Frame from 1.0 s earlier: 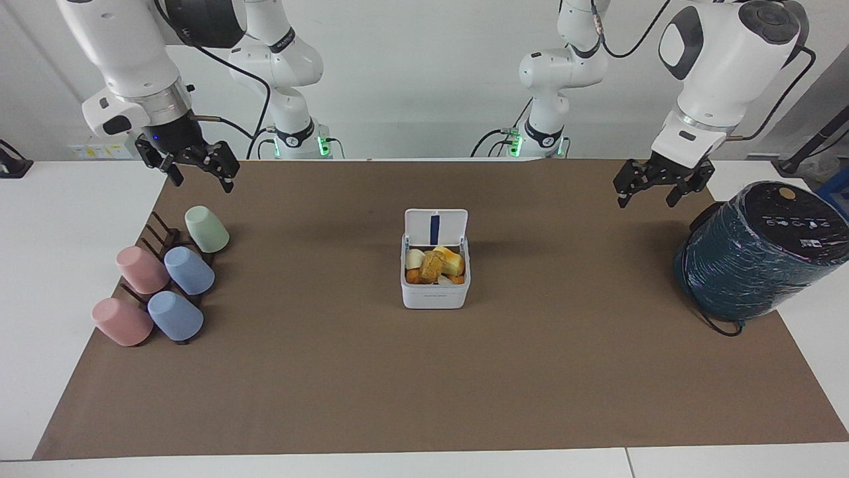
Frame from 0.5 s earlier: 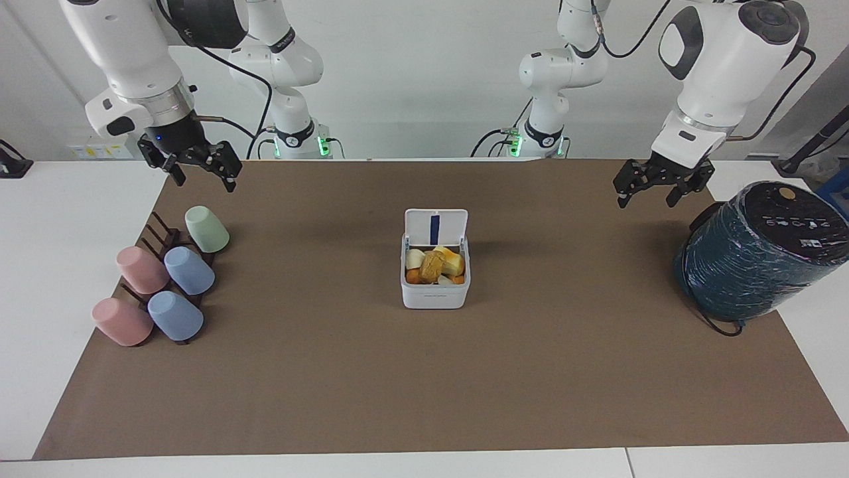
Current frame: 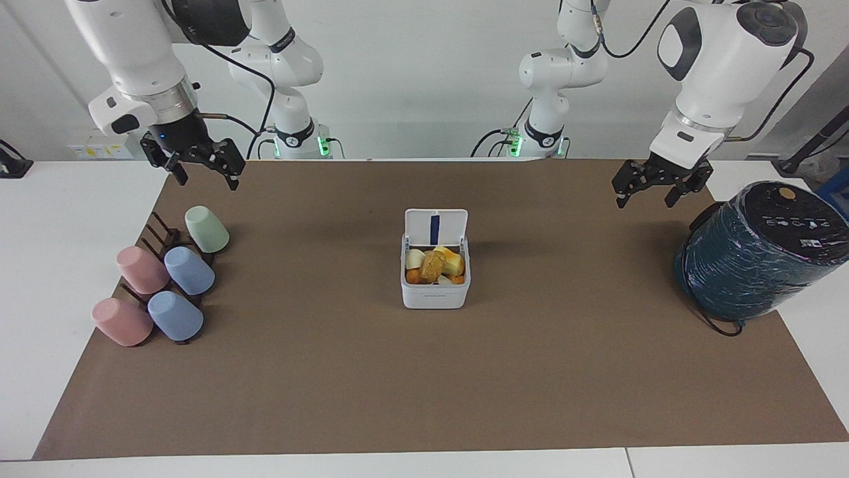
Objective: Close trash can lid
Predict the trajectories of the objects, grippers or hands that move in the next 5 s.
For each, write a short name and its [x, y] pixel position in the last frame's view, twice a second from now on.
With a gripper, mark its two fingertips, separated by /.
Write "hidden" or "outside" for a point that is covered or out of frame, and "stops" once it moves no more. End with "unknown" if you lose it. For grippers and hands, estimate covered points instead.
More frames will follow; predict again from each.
white trash can lid: [435, 227] [435, 227] [435, 227] [435, 227] [435, 230] [435, 240] [435, 250] [435, 256] stops
robot's left gripper: [622, 204]/[668, 203] [561, 211]/[572, 210] [498, 192]/[499, 192] [456, 195]/[456, 195] [446, 220]/[446, 220] [447, 242]/[448, 242] [447, 253]/[448, 253] [444, 270]/[444, 270] [443, 272]/[444, 272] [447, 269]/[447, 269] [508, 253]/[509, 253]

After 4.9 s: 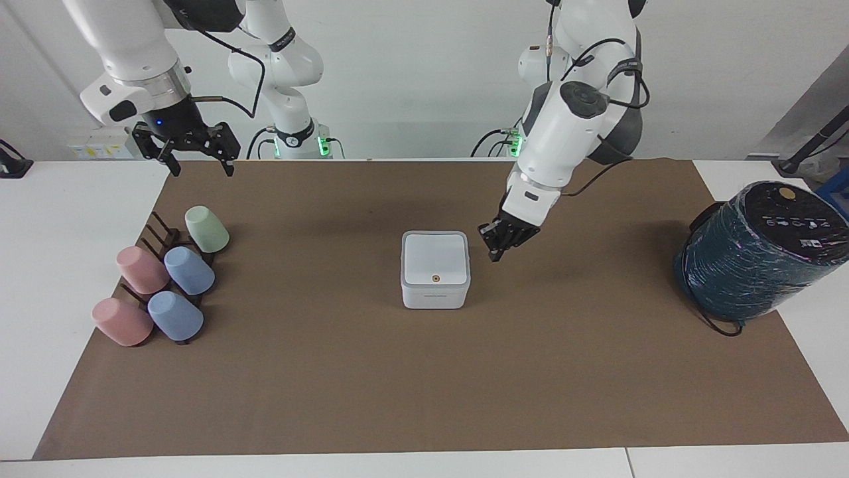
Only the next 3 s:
robot's left gripper: [497, 257]/[498, 257] [593, 225]/[594, 225] [633, 198]/[637, 198] [618, 196]/[656, 194] [616, 200]/[660, 196] stops

